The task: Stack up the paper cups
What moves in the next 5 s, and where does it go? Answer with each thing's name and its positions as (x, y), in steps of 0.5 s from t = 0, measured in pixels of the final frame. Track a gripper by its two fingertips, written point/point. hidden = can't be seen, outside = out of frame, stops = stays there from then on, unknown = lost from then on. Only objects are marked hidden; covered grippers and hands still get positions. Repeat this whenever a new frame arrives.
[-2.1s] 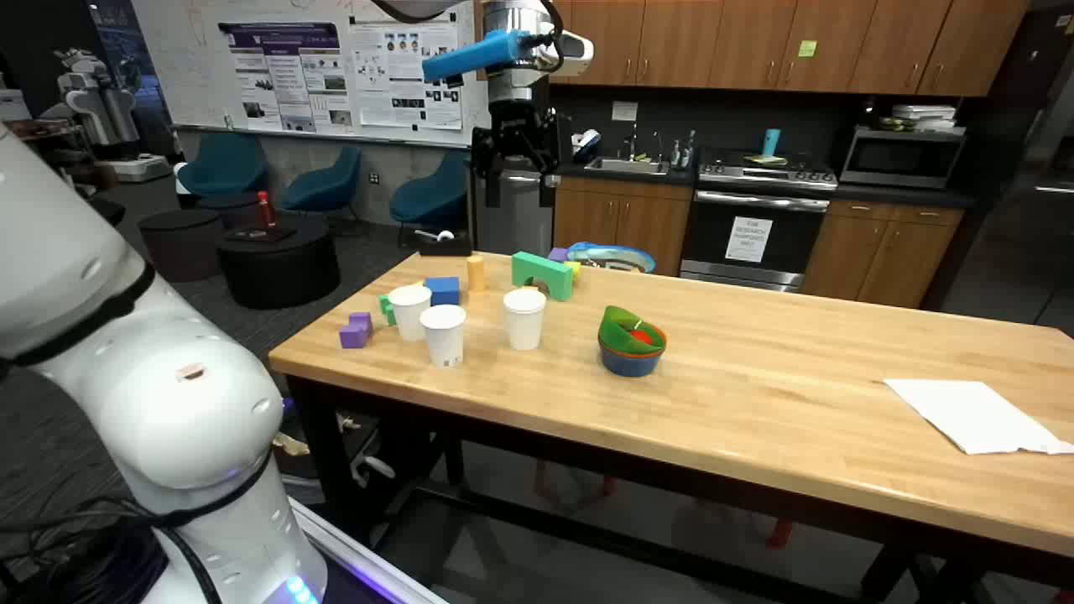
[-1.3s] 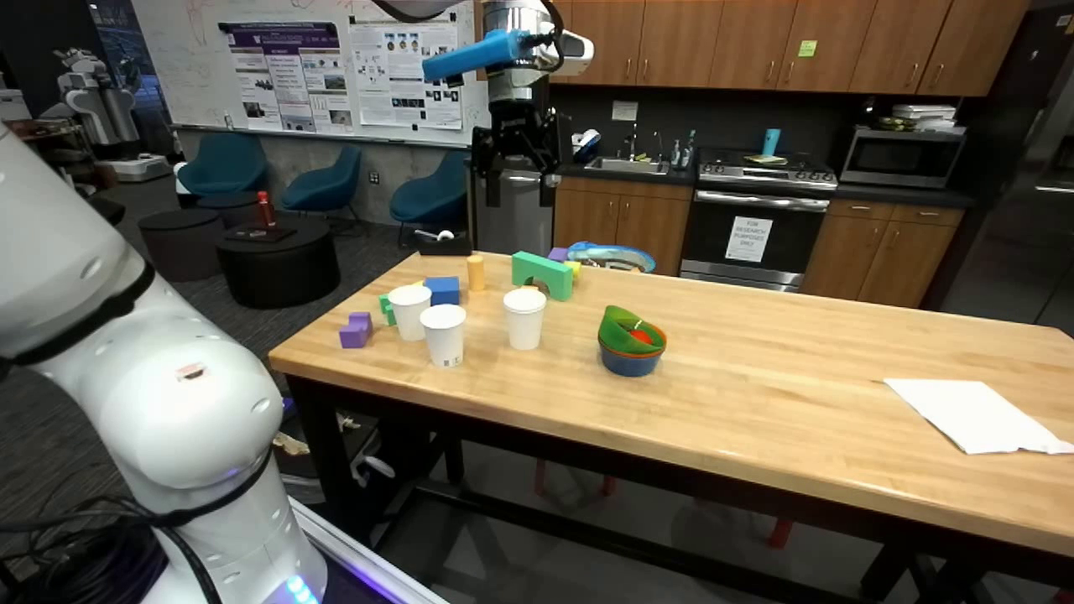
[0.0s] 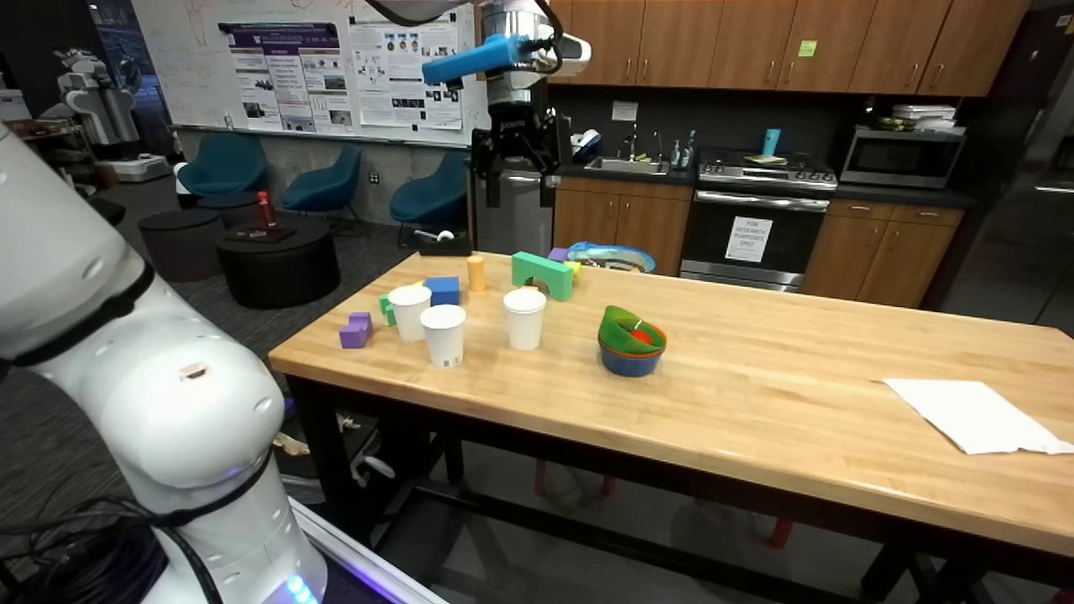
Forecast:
gripper: (546, 211)/(497, 211) (552, 215)/(503, 219) (539, 241)/(486, 246) (532, 250)/(478, 255) (517, 255)/(465, 258) (490, 287)/(439, 285) (480, 304)/(431, 304) (492, 306)/(444, 315) (494, 307)/(447, 320) (490, 308)/(446, 321) (478, 318)/(461, 323)

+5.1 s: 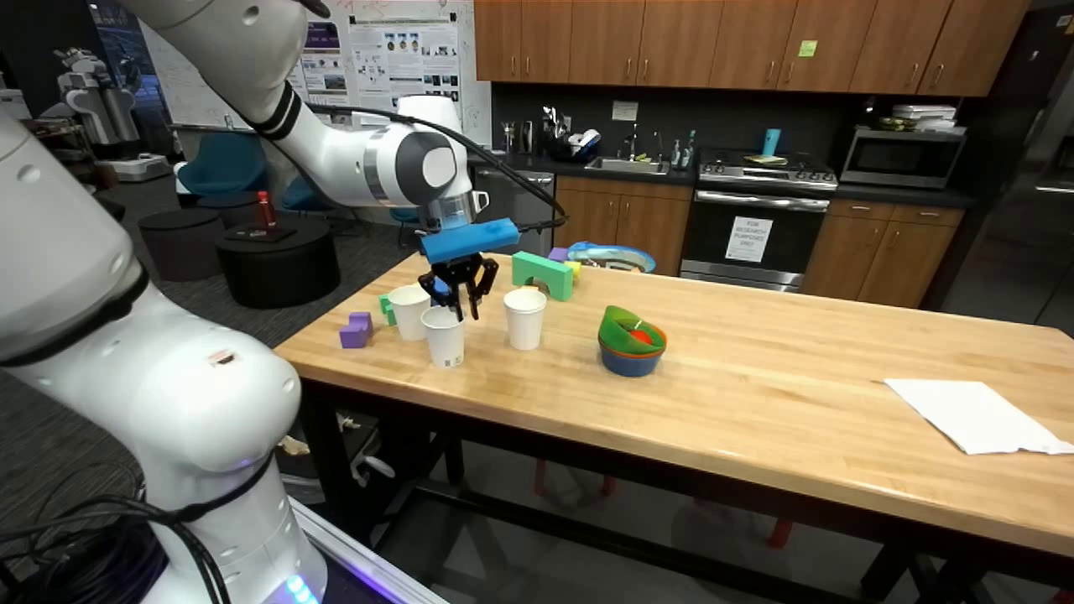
white paper cup: (443, 334) (445, 332) (442, 317) (453, 275) (476, 256) (498, 262) (517, 268) (520, 275) (519, 279) (520, 283) (518, 293)
gripper: (476, 319)/(462, 323) (469, 320)/(466, 320) (462, 302)/(459, 303) (472, 256)/(469, 256) (502, 234)/(500, 234) (524, 247)/(522, 248) (541, 258)/(538, 258) (541, 265)/(539, 265) (541, 270)/(538, 269) (540, 272)/(538, 272) (538, 279)/(536, 279)

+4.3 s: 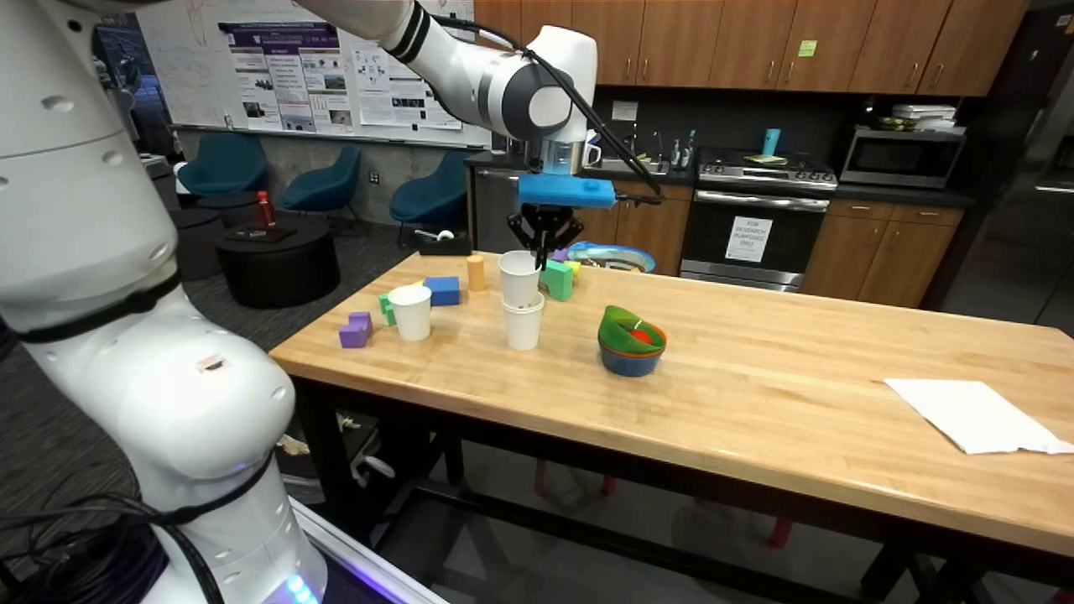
white paper cup: (520, 280) (518, 290) (516, 299) (515, 309) stops
gripper: (541, 271)/(538, 271) (539, 276)/(537, 276) (537, 287)/(535, 287) (537, 292)/(528, 292) (540, 278)/(507, 280) (498, 262)/(454, 270) (485, 272)/(442, 282) (475, 271)/(430, 275) (469, 265)/(427, 264) (459, 283)/(417, 281) (453, 277)/(411, 277)

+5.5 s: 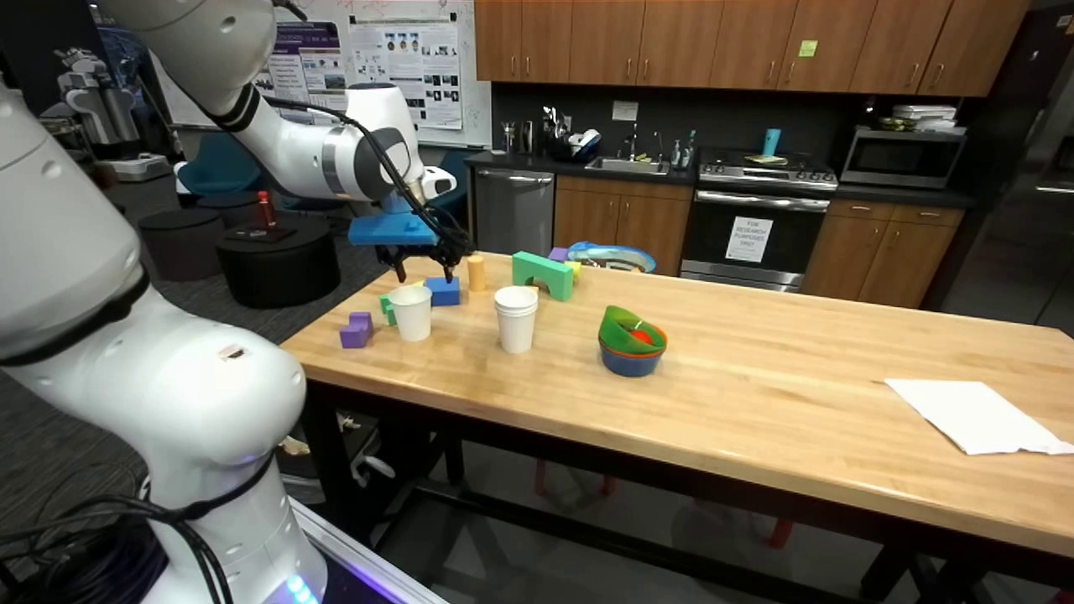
white paper cup: (411, 312) (411, 312) (411, 312) (412, 313) (414, 314) (416, 302) (429, 268) (469, 250) (498, 250) (508, 266) (509, 282)
gripper: (449, 282)/(406, 282) (450, 295)/(406, 294) (452, 307)/(411, 305) (441, 313)/(424, 312) (434, 309)/(432, 309) (433, 297)/(431, 297) (447, 262)/(446, 262) (489, 243)/(487, 243) (523, 244)/(521, 244) (528, 267)/(526, 267) (530, 278)/(528, 278)

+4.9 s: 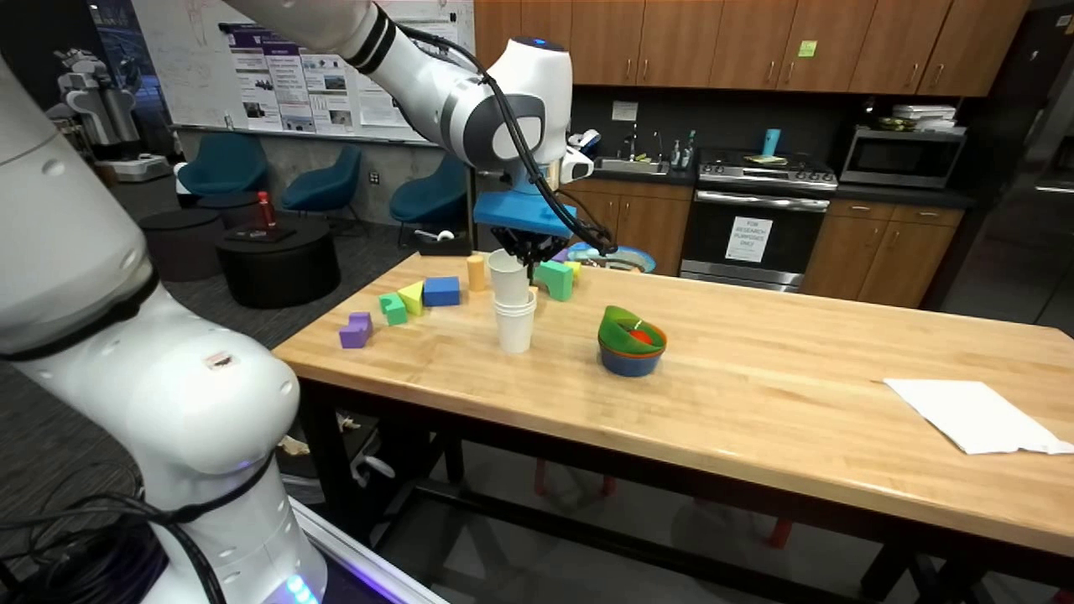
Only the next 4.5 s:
white paper cup: (510, 280) (507, 286) (507, 294) (507, 302) (507, 309) stops
gripper: (530, 277)/(528, 277) (528, 284)/(526, 284) (526, 291)/(524, 291) (527, 297)/(525, 297) (531, 298)/(514, 295) (538, 286)/(498, 284) (520, 267)/(475, 271) (480, 256)/(436, 269) (463, 236)/(421, 251) (479, 218)/(436, 229)

